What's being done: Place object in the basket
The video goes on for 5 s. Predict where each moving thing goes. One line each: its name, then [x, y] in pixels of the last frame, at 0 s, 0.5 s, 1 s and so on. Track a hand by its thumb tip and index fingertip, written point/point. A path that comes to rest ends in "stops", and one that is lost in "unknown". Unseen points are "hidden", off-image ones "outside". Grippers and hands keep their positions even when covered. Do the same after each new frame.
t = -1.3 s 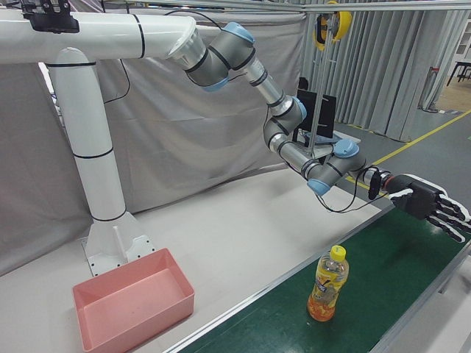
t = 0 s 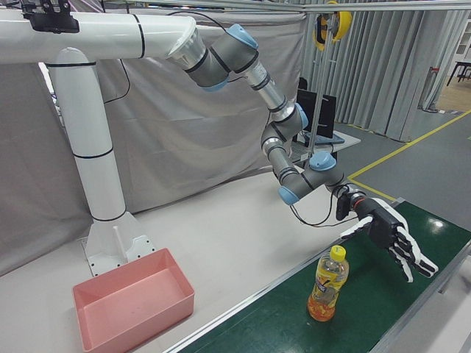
orange drink bottle with yellow cap: [327, 285] [327, 285] [327, 285] [327, 284] [325, 283] [323, 282] [286, 259] [240, 259] [193, 260] [149, 261] [158, 268]
five-fingered robot hand: [341, 236]/[436, 270] [325, 246]/[419, 292] [309, 255]/[402, 313] [295, 265]/[383, 330] [300, 274]/[351, 310] [305, 283]/[319, 289] [266, 259]/[278, 266] [221, 253]/[230, 268] [176, 249]/[182, 271] [133, 244]/[136, 274] [130, 237]/[123, 291]

